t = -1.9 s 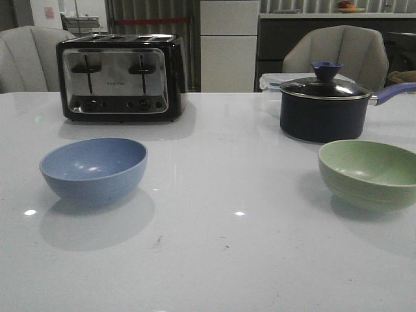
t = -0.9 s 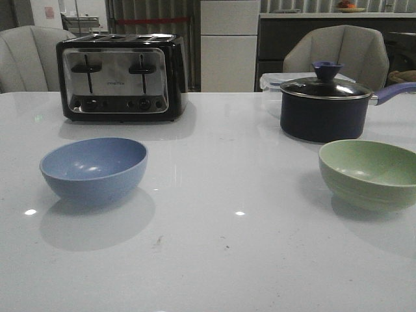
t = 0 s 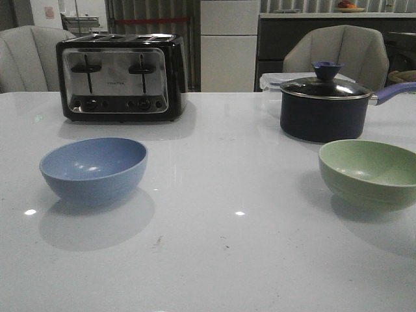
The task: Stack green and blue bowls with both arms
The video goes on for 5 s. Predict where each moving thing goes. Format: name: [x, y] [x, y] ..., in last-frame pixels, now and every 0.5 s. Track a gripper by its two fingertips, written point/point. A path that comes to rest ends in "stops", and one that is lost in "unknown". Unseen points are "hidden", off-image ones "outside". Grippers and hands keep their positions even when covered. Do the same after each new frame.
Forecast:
green bowl: [372, 175] [372, 175] [372, 175] [372, 175] [342, 165] [304, 152] [254, 158] [211, 201] [205, 205] stops
robot's right gripper: outside outside outside [413, 166]/outside [404, 189]/outside [390, 155]/[405, 155] [284, 158]/[298, 158] [245, 203]/[261, 203] [236, 158]/[268, 155] [313, 67]/[348, 61] outside

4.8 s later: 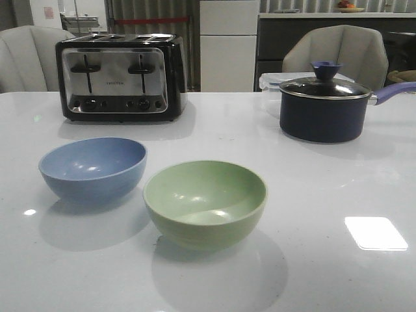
blue bowl: [94, 171] [94, 171] [94, 171] [91, 170] [86, 128] [135, 122] [206, 162] [204, 182] stops
robot's left gripper: outside outside [6, 146]/[49, 152] [53, 178]/[71, 179] [47, 133]/[56, 133] [115, 93]/[124, 93] [166, 156]/[175, 157] [163, 170]/[185, 173] [135, 95]/[165, 99] outside outside
robot's right gripper: [403, 82]/outside outside outside outside outside outside outside outside outside outside outside

